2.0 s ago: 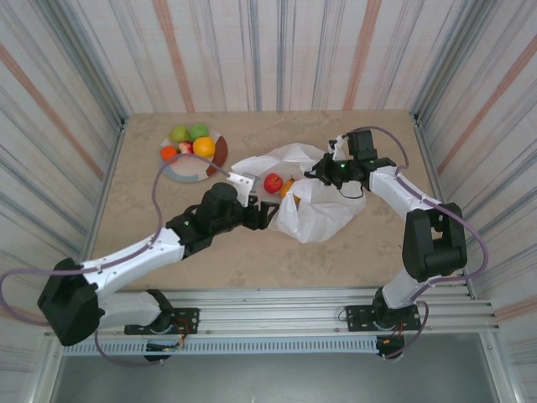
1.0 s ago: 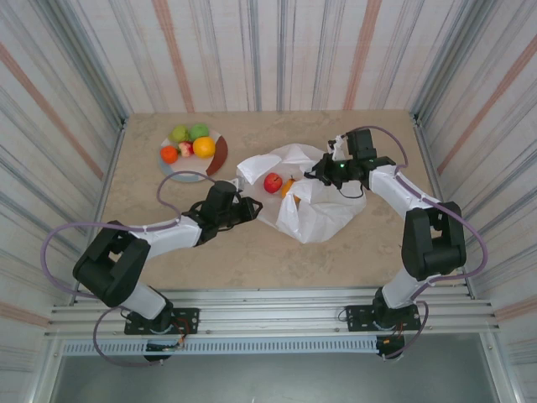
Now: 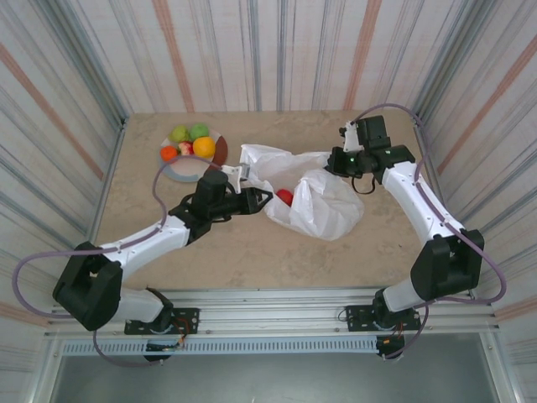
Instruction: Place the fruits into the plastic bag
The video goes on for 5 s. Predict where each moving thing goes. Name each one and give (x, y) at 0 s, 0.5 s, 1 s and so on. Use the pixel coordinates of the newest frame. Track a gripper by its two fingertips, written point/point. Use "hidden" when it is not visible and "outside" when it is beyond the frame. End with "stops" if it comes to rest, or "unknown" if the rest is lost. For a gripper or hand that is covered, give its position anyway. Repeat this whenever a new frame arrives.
orange tangerine: (169, 154) (169, 154) (169, 154) (169, 154) (169, 154) (169, 155) (169, 155) (168, 155) (163, 155) (201, 155) (260, 185)
robot's left gripper: (263, 196)/(272, 195) (238, 199)/(254, 204) (174, 182)/(194, 174) (149, 171)/(167, 155) (154, 156)/(172, 145) (157, 158)/(175, 150) (159, 159)/(177, 151) (161, 158)/(176, 152) (155, 162)/(169, 156) (187, 152)/(203, 150) (260, 186)/(274, 194)
robot's right gripper: (324, 166)/(324, 166) (319, 159)/(319, 159) (316, 158)/(317, 158) (315, 163)/(315, 163) (312, 164)/(313, 164) (312, 166)/(312, 166) stops

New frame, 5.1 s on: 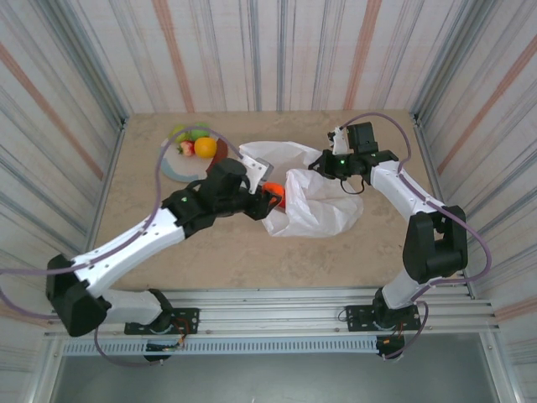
orange tangerine: (272, 193) (279, 202) (283, 207) (282, 209) stops
robot's left gripper: (265, 191)/(279, 198) (278, 195)/(293, 202) (285, 195)/(302, 202) (284, 192)/(304, 201) (271, 186)/(290, 193) (254, 179)/(268, 187) (184, 159)/(204, 151) (177, 156)/(203, 147) (187, 147)/(213, 143) (193, 148)/(218, 147) (196, 148)/(218, 147)

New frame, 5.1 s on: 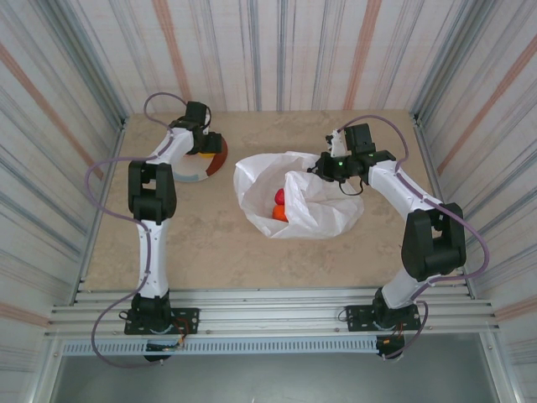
large round yellow fruit: (206, 147) (209, 149) (216, 118) (256, 183) (270, 201) hidden hidden hidden hidden hidden hidden
robot's left gripper: (196, 149)/(218, 147) (200, 150)/(220, 149) (205, 119)/(228, 119) (247, 177)/(268, 189) (261, 200)/(282, 209) (289, 200)/(309, 206) (295, 203)/(316, 210) (294, 199)/(317, 207) (276, 196)/(297, 203) (265, 195)/(282, 207) (201, 158)/(223, 158)

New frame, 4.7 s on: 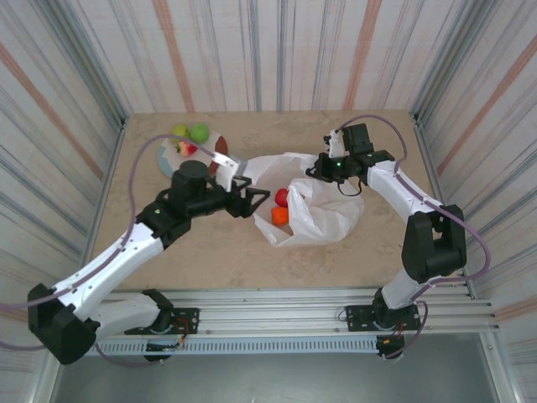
red and cream strawberry: (187, 148) (187, 148) (187, 148) (187, 148) (187, 148) (186, 148) (185, 148) hidden (224, 157) (269, 191) hidden
yellow-green pear: (179, 133) (179, 133) (179, 133) (179, 133) (179, 132) (180, 129) hidden hidden (161, 119) stops
robot's left gripper: (251, 182)/(268, 194) (179, 157)/(200, 150) (165, 160)/(185, 148) (166, 152)/(187, 142) (171, 154)/(192, 146) (176, 154)/(195, 147) (180, 156)/(193, 150) (174, 152)/(188, 145) (221, 158)/(236, 161) (260, 198)/(274, 205) (278, 205)/(293, 209)

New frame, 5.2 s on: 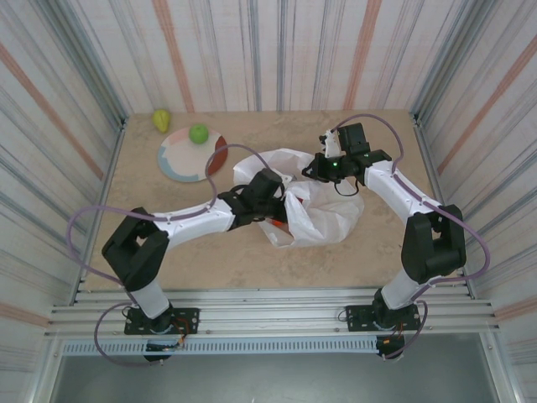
robot's left gripper: (287, 205)/(302, 210) (288, 204)/(307, 210) (278, 194)/(299, 203) (254, 183)/(271, 195) (182, 142)/(205, 137) (145, 132)/(165, 120) (149, 132)/(170, 127) (153, 129)/(172, 128) (150, 121)/(167, 122) stops

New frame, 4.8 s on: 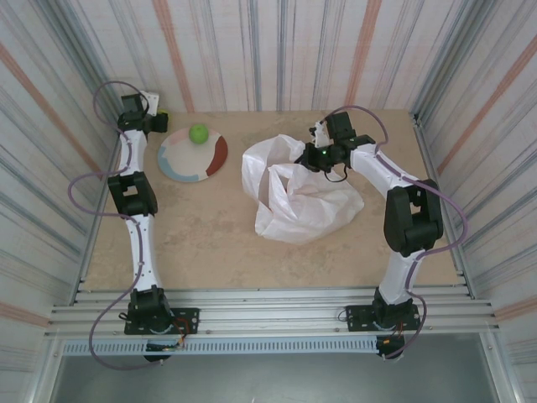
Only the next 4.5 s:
yellow-green pear: (160, 119) (163, 119) (164, 119) (165, 119) (167, 120) (170, 120) stops
robot's left gripper: (150, 117)/(167, 119) (155, 119)/(169, 122) (152, 118)/(170, 122) (155, 119)/(170, 124) (158, 119)/(169, 123) (162, 124)/(172, 128) (153, 106)/(176, 116) (157, 115)/(177, 126) stops

